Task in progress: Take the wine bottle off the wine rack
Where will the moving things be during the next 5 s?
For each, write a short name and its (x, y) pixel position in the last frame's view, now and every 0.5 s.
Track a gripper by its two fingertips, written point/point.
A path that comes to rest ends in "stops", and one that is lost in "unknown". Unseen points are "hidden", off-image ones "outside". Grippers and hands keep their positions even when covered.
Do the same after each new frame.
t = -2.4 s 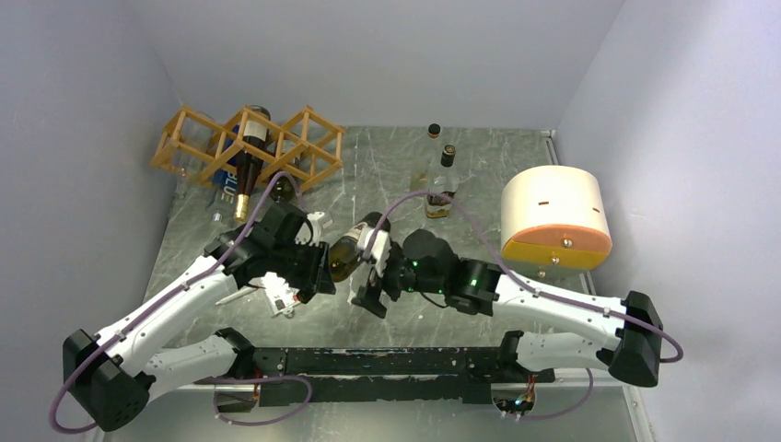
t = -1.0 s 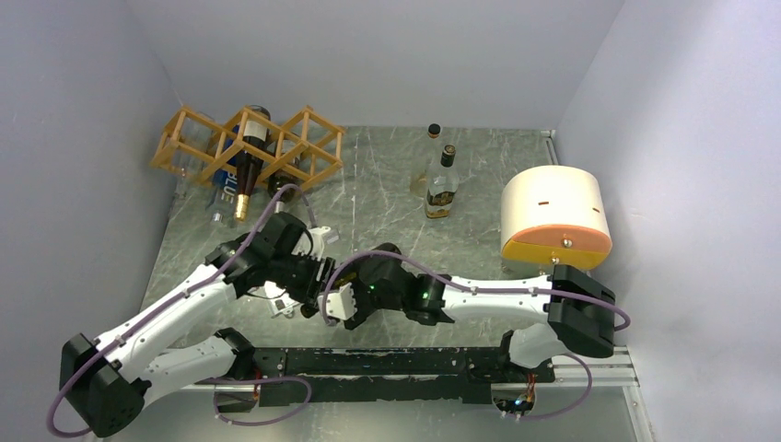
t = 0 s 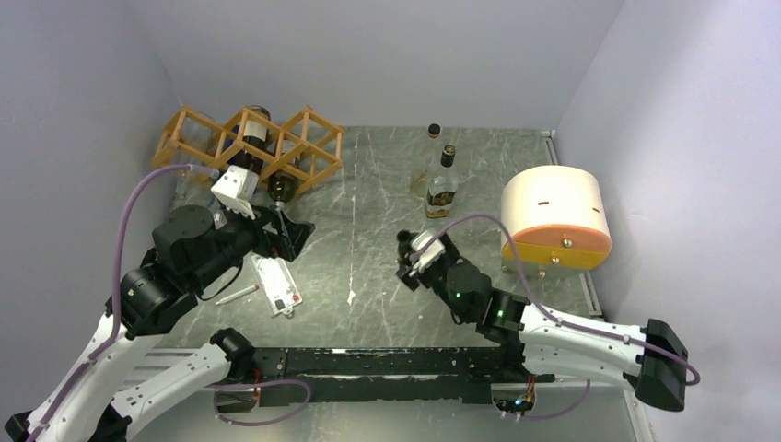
dark green wine bottle: (419, 265) (435, 237) (448, 218) stops
robot's left gripper: (279, 210)/(314, 223) (265, 226)/(301, 233) (263, 233)/(298, 240) (262, 231)/(297, 239) (260, 231)/(295, 238) (259, 230)/(295, 236) (260, 212)/(301, 216) (177, 193)/(218, 184) (162, 210)/(200, 207) (164, 189)/(201, 192) (171, 188)/(200, 192)
robot's right gripper: (400, 256)/(425, 234) (427, 222)/(456, 215) (433, 204)/(463, 201) (436, 203)/(466, 201) (433, 204)/(469, 201) (441, 203)/(478, 200) (435, 223)/(469, 213) (431, 244)/(459, 225) (433, 253)/(459, 227) stops

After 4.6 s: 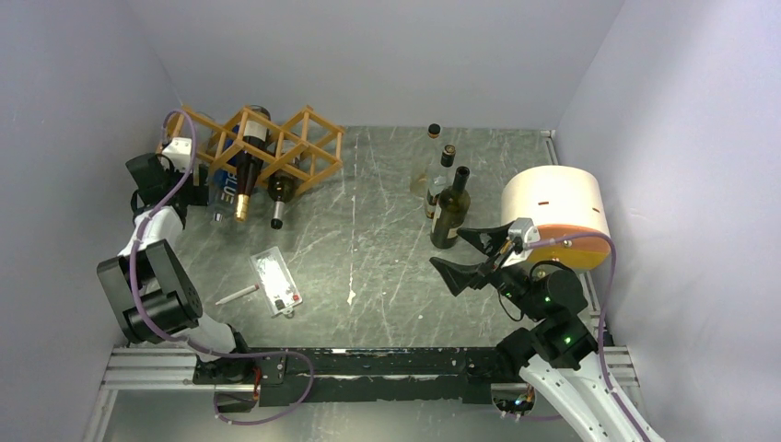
clear glass bottle: (188, 160) (188, 160) (188, 160) (185, 168) (184, 176) (184, 183) (188, 201) (190, 215) (192, 212) (245, 199) (298, 185)
robot's left gripper: (167, 186)/(202, 190) (173, 189)/(200, 192) (182, 191)/(193, 193) (180, 203)/(192, 204) (179, 219)/(191, 218) (178, 226)/(191, 223) (178, 233)/(189, 226) (180, 248)/(188, 238) (163, 227)/(171, 216) (199, 186)/(211, 181) (277, 189)/(288, 191)
robot's right gripper: (432, 256)/(457, 229) (430, 255)/(455, 229) (430, 255)/(455, 229) (432, 256)/(457, 229) (434, 259)/(459, 230) (435, 261)/(459, 231) (434, 263)/(458, 232) (430, 263)/(453, 233) (422, 252)/(447, 229) (423, 247)/(449, 226) (412, 242)/(439, 223)

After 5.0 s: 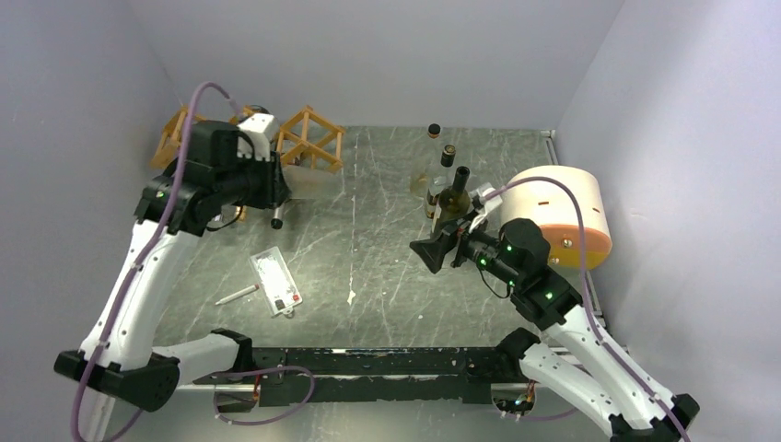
clear glass bottle: (303, 184) (369, 249) (371, 259) (372, 267) (371, 272) (373, 269) (377, 260) (376, 255) stops
robot's left gripper: (280, 191)/(292, 193) (343, 262)/(351, 269) (343, 272)/(351, 280) (343, 276)/(351, 284) (340, 278)/(348, 286) (335, 260)/(361, 281) (350, 253)/(369, 259) (358, 235)/(377, 238) (364, 234)/(375, 236) stops
robot's right gripper: (411, 243)/(438, 224) (379, 250)/(399, 218) (366, 288)/(374, 248) (353, 290)/(358, 252) (348, 290)/(350, 261) (352, 279)/(358, 255) (357, 264)/(369, 246) (359, 264)/(372, 247) (358, 263)/(374, 244) (353, 268)/(372, 244) (348, 265)/(361, 248)

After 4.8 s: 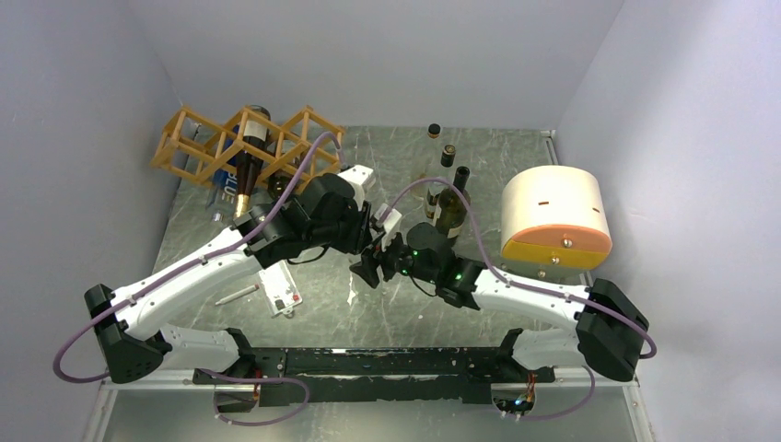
clear glass bottle: (375, 250) (376, 247) (378, 231) (380, 184) (382, 168) (384, 166) stops
robot's left gripper: (361, 235)/(371, 239) (326, 194)/(360, 205) (247, 128)/(289, 128) (217, 155)/(259, 150) (204, 154)/(247, 146) (202, 153)/(245, 146) (203, 153)/(245, 146) (205, 154)/(247, 146) (211, 156)/(254, 149) (230, 162)/(273, 158) (244, 191)/(283, 187)
robot's right gripper: (350, 267)/(366, 247) (352, 260)/(366, 243) (364, 226)/(384, 214) (366, 168)/(389, 164) (371, 160)/(392, 158) (375, 156)/(396, 155) (373, 159)/(400, 158) (371, 156)/(406, 156) (368, 157)/(407, 153) (383, 223)/(417, 208) (387, 248)/(416, 229)

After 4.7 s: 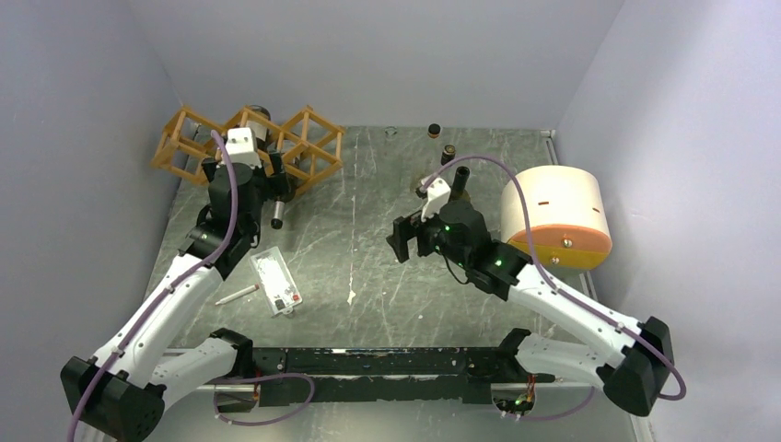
green wine bottle with silver neck: (284, 182) (284, 182) (284, 182) (284, 182) (284, 182) (284, 194) (282, 214) (281, 234) (303, 254) (317, 262) (317, 263)
robot's left gripper: (235, 170)/(277, 165) (246, 207)/(284, 207) (268, 215)/(298, 220) (269, 210)/(291, 215) (270, 215)/(280, 217) (269, 227)/(279, 229) (269, 236)/(279, 235) (268, 256)/(279, 253) (282, 257)/(292, 256) (293, 258)/(303, 260) (292, 255)/(302, 258)
robot's right gripper: (388, 237)/(420, 220) (387, 248)/(416, 229) (386, 249)/(415, 229) (388, 247)/(417, 228) (389, 247)/(418, 227) (390, 247)/(418, 227) (390, 247)/(419, 228) (389, 247)/(418, 228) (359, 274)/(383, 245) (310, 270)/(323, 230) (295, 276)/(305, 238)

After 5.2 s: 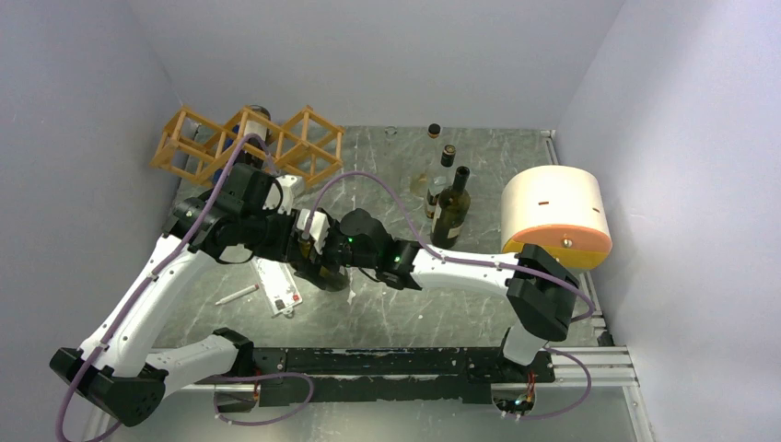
green wine bottle with silver neck: (317, 263) (324, 263) (350, 250) (385, 202) (388, 192) (392, 188) stops
robot's left gripper: (292, 255)/(302, 258) (275, 217)/(311, 226) (237, 144)/(282, 156) (212, 168)/(259, 172) (203, 174)/(251, 174) (201, 174)/(248, 174) (201, 175)/(248, 174) (201, 175)/(248, 175) (203, 175)/(249, 175) (205, 176)/(251, 175) (217, 175)/(263, 176)
robot's right gripper: (295, 273)/(306, 237) (300, 262)/(314, 234) (330, 253)/(351, 230) (368, 191)/(398, 184) (373, 173)/(403, 171) (379, 168)/(408, 168) (382, 168)/(411, 170) (382, 170)/(410, 171) (375, 170)/(411, 170) (375, 165)/(413, 163) (371, 196)/(406, 179)

